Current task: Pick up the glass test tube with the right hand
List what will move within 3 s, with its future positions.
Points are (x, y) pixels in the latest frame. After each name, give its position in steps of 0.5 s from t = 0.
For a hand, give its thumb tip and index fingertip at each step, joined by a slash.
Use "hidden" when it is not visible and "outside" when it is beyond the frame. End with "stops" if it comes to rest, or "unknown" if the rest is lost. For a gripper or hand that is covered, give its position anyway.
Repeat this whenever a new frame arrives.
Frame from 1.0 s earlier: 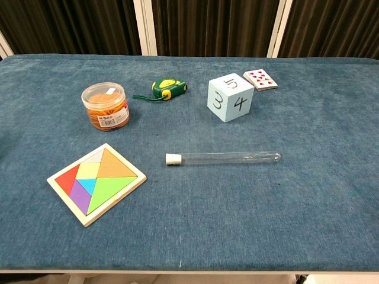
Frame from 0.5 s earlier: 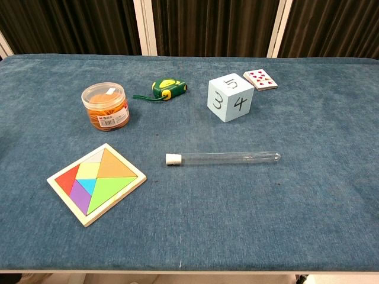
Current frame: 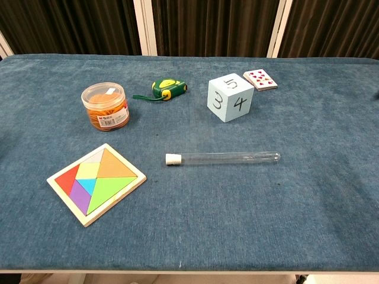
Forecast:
glass test tube with white stopper: (223, 158) (223, 158) (223, 158) (222, 155) (220, 154) (213, 133) (209, 101)
right robot hand: outside (252, 156)/(237, 127) (223, 164)/(215, 144) (221, 161)/(217, 150) (219, 163)/(216, 152) (209, 143)/(207, 131) (205, 109)/(204, 98)

